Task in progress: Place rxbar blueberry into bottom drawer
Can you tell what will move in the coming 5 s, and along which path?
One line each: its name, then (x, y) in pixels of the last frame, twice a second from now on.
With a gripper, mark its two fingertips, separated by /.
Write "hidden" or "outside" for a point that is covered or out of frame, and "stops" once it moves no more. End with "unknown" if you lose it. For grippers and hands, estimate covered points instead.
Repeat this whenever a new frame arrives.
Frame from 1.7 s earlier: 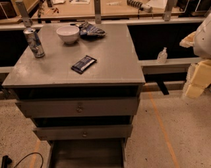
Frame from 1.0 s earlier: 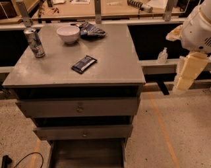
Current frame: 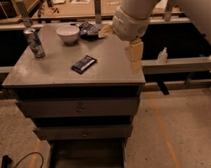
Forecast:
robot gripper with yellow fingers: (99, 36)/(136, 73) (97, 34)/(133, 69) (90, 35)/(124, 64) (81, 39)/(112, 61) (70, 42)/(101, 64) (72, 49)/(94, 66) (74, 57)/(88, 68) (75, 59)/(84, 66) (75, 59)/(84, 66) (77, 57)/(85, 65) (79, 56)/(88, 66)

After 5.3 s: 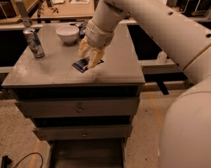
dark blue rxbar blueberry bar: (88, 64) (83, 74) (78, 85) (75, 95) (76, 103) (77, 111) (80, 122) (85, 132) (89, 140) (90, 143) (93, 150)
robot gripper with yellow fingers: (81, 57)/(90, 68) (77, 67)/(83, 79) (73, 77)/(77, 90) (71, 86)/(72, 100) (73, 94)/(73, 109) (74, 102)/(73, 117) (78, 114)/(75, 129) (83, 125)/(81, 139) (86, 134)/(85, 147) (87, 136)/(86, 149) (92, 143)/(90, 156)

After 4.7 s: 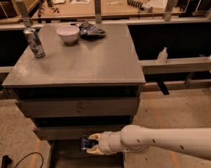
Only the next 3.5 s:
dark blue rxbar blueberry bar: (91, 145) (95, 153) (97, 156) (97, 158) (98, 159) (97, 164) stops
robot gripper with yellow fingers: (89, 138)/(87, 151) (93, 146)/(91, 158) (95, 150)/(93, 162) (96, 152)/(94, 163) (97, 153)/(94, 164) (98, 148)/(95, 167) (100, 152)/(98, 162) (104, 156)/(103, 157)

